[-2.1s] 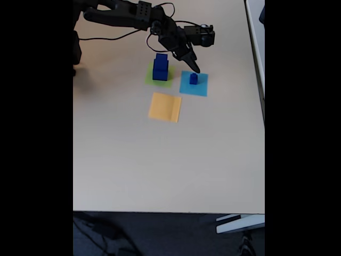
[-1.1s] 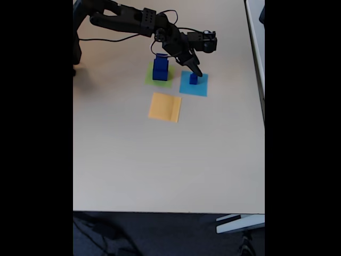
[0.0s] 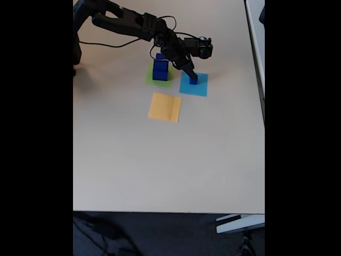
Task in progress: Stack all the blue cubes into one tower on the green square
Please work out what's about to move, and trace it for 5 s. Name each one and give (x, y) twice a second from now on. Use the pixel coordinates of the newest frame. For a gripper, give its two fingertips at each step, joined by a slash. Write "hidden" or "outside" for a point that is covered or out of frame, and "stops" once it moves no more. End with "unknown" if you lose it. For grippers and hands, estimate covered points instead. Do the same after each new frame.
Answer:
tiny blue cube: (194, 75) (194, 75) (194, 75) (194, 74) (194, 73) (194, 73) (194, 72) (195, 71) (195, 70) (191, 74) (181, 85)
gripper: (196, 69)/(198, 78) (196, 70)/(197, 77) (195, 70)/(196, 76) (195, 71)/(196, 77) (195, 71)/(196, 76) (195, 72)/(195, 76) (195, 72)/(195, 74) (194, 72)/(194, 73) (196, 67)/(196, 69) (189, 78)/(189, 80) (179, 88)/(179, 89)

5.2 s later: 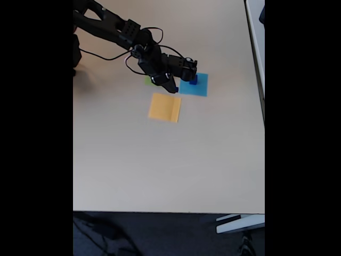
tiny blue cube: (176, 90) (169, 97) (166, 101) hidden hidden hidden hidden (163, 104) stops
gripper: (177, 89)/(177, 91) (166, 98)/(166, 100) (168, 101)/(168, 102) (165, 101)/(165, 103) (163, 103)/(163, 105) (165, 104)/(164, 110) (172, 97)/(170, 107) (185, 86)/(183, 101) (207, 62)/(208, 78) (204, 62)/(205, 78) (208, 62)/(208, 78)

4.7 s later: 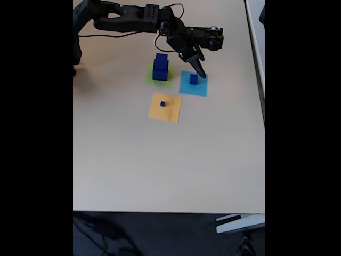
small blue cube: (193, 79) (193, 79) (193, 79) (193, 79) (193, 78) (192, 76) (193, 72) (191, 59) (184, 51) (178, 50) (169, 51)
gripper: (206, 61)/(206, 77) (207, 61)/(207, 77) (201, 69)/(202, 83) (198, 72)/(198, 85) (198, 74)/(198, 82) (195, 75)/(196, 80) (195, 74)/(195, 78) (199, 56)/(200, 60) (185, 52)/(184, 56) (183, 50)/(182, 54) (172, 51)/(171, 56)

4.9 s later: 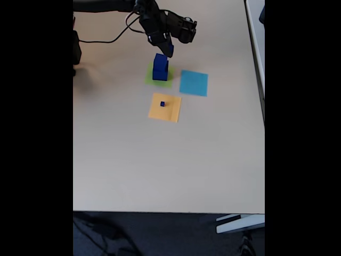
small blue cube: (170, 50) (166, 52) (163, 56) (162, 56) (162, 55) (161, 55) (161, 54) hidden hidden (161, 54) (161, 54)
gripper: (173, 51)/(172, 55) (170, 53)/(169, 57) (166, 56)/(165, 61) (165, 57)/(164, 62) (165, 55)/(164, 60) (166, 55)/(164, 64) (186, 44)/(185, 55) (187, 68)/(186, 78) (177, 85)/(176, 94) (173, 91)/(172, 99) (169, 97)/(168, 103)

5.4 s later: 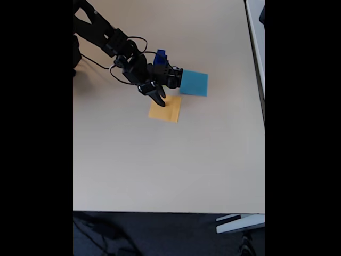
gripper: (167, 99)/(166, 105) (165, 100)/(165, 106) (166, 101)/(165, 106) (165, 100)/(165, 103) (163, 100)/(162, 102) (164, 93)/(164, 94) (169, 85)/(169, 86) (176, 64)/(176, 65) (172, 51)/(172, 52) (171, 50)/(170, 51) (169, 50)/(169, 51)

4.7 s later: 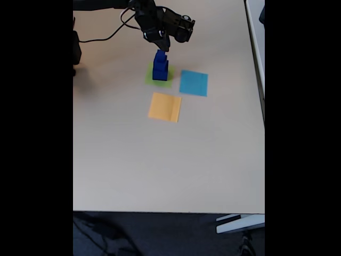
gripper: (171, 49)/(170, 50) (168, 50)/(167, 51) (166, 51)/(166, 52) (166, 52)/(165, 53) (167, 51)/(166, 53) (167, 51)/(166, 54) (167, 52)/(166, 55) (187, 38)/(187, 41) (160, 20)/(160, 20) (124, 31)/(124, 31) (121, 49)/(121, 49)

